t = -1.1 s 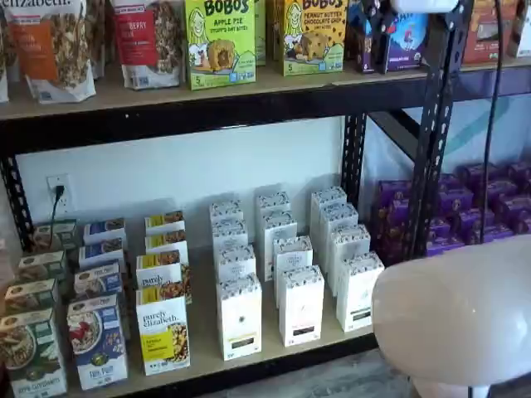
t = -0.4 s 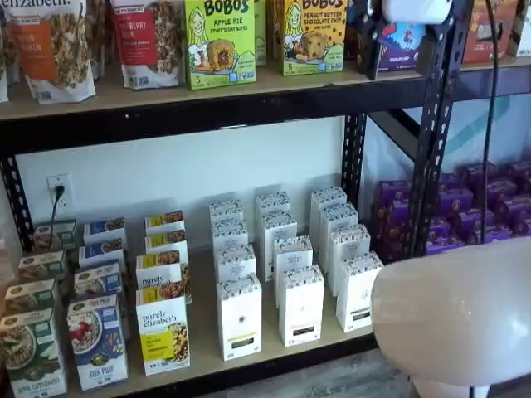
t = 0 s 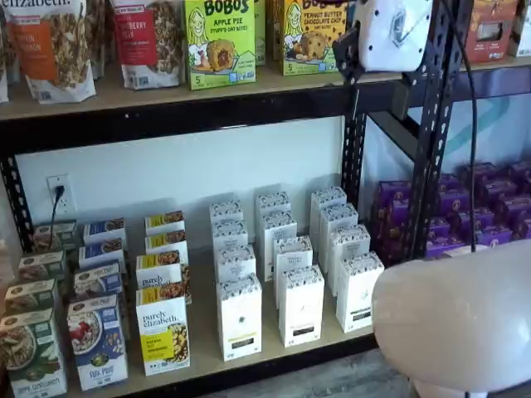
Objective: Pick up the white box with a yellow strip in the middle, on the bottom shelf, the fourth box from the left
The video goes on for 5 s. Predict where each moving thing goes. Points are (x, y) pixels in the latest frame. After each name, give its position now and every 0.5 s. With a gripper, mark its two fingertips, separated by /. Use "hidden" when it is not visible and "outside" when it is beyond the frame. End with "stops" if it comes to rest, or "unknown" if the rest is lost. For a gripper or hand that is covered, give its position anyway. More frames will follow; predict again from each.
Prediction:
gripper: (349, 113)/(397, 113) (327, 156)/(372, 153) (312, 183)/(356, 179) (302, 210)/(343, 205) (296, 226)/(336, 219) (291, 243)/(330, 234) (285, 259)/(322, 250) (277, 267)/(313, 259) (268, 276)/(303, 268) (259, 287)/(293, 278) (254, 294)/(287, 285)

